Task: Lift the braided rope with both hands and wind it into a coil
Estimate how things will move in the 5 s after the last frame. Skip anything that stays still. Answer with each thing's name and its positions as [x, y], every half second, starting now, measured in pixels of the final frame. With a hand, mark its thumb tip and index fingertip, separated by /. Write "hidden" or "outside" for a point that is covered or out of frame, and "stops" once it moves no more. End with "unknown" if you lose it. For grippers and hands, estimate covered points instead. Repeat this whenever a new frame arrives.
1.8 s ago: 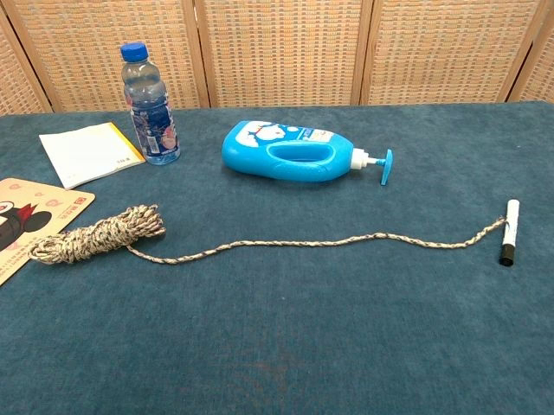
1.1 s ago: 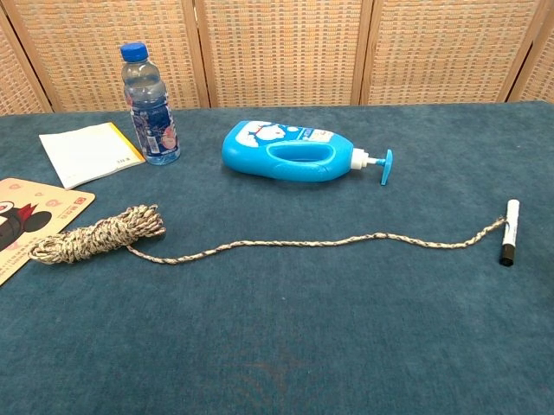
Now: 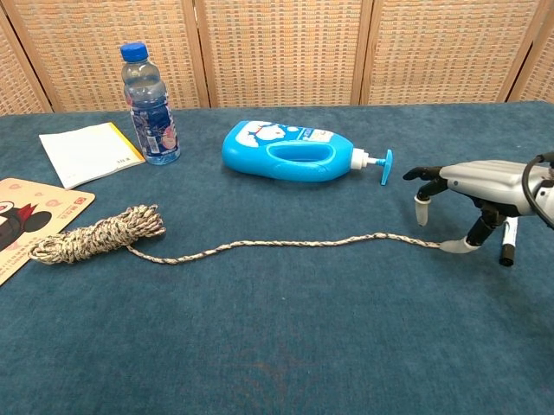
braided rope: [173, 239] [173, 239] [173, 239] [174, 239] [176, 238] [178, 236] [178, 235] [179, 233] [182, 222] [217, 195] [261, 168]
left robot hand: outside outside outside outside [0, 186]/[19, 120] [35, 226]/[57, 161] [77, 254]/[92, 205] [88, 252]/[95, 219] [97, 235]/[102, 212] [140, 194]/[149, 171] [194, 166]/[204, 144]
right robot hand: [441, 246]/[422, 225] [438, 251]/[425, 235] [435, 249]/[429, 239] [434, 245]/[432, 238] [447, 235]/[446, 228] [461, 227]/[460, 220] [466, 227]/[465, 220] [467, 227]/[466, 220] [472, 226]/[470, 219] [451, 186]/[448, 178] [424, 120]/[422, 108]

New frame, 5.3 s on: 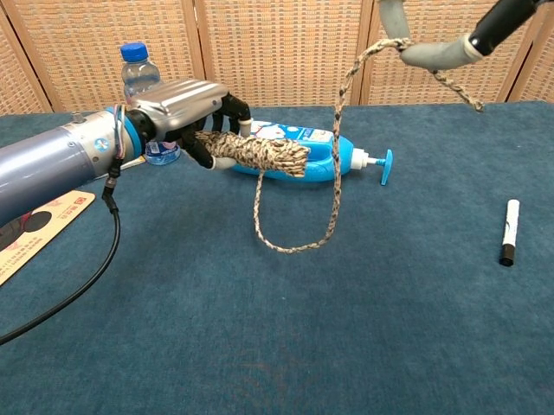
braided rope: [294, 150] [316, 151] [323, 172] [317, 167] [325, 131] [341, 81] [352, 83] [364, 90] [365, 104] [357, 124] [353, 136]
left robot hand: [235, 162]/[245, 140] [287, 182]/[299, 159] [298, 200]/[312, 179] [287, 196]/[306, 170] [279, 156]/[296, 121] [295, 95]/[301, 59] [312, 83]/[312, 53] [322, 96]/[322, 69] [328, 128]/[331, 102] [326, 149]/[334, 123] [318, 156]/[330, 128]
right robot hand: [403, 55]/[401, 41] [359, 0]/[357, 0] [352, 0]/[350, 0] [392, 0]/[390, 0] [436, 10]/[437, 8] [443, 64]/[447, 54] [458, 104]/[459, 92] [451, 91]/[449, 76] [410, 27]/[407, 18] [386, 0]/[385, 0] [393, 16]/[393, 12]

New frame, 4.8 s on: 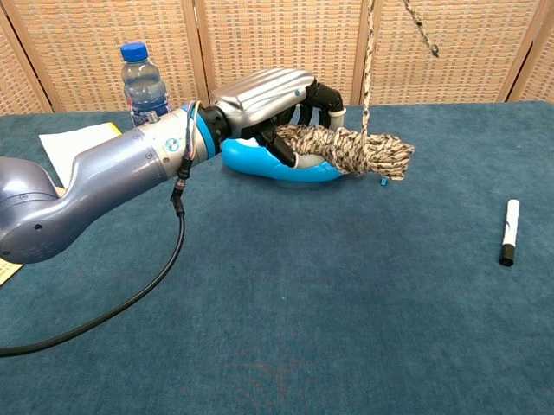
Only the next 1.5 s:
braided rope: [356, 137] [350, 135] [351, 80] [352, 72]
left robot hand: [324, 158]/[335, 131] [308, 154]/[323, 123] [310, 95]/[313, 60] [318, 84]/[316, 50]
right robot hand: [387, 0]/[387, 0] [402, 41]/[403, 30] [416, 106]/[415, 98] [413, 122]/[399, 106]

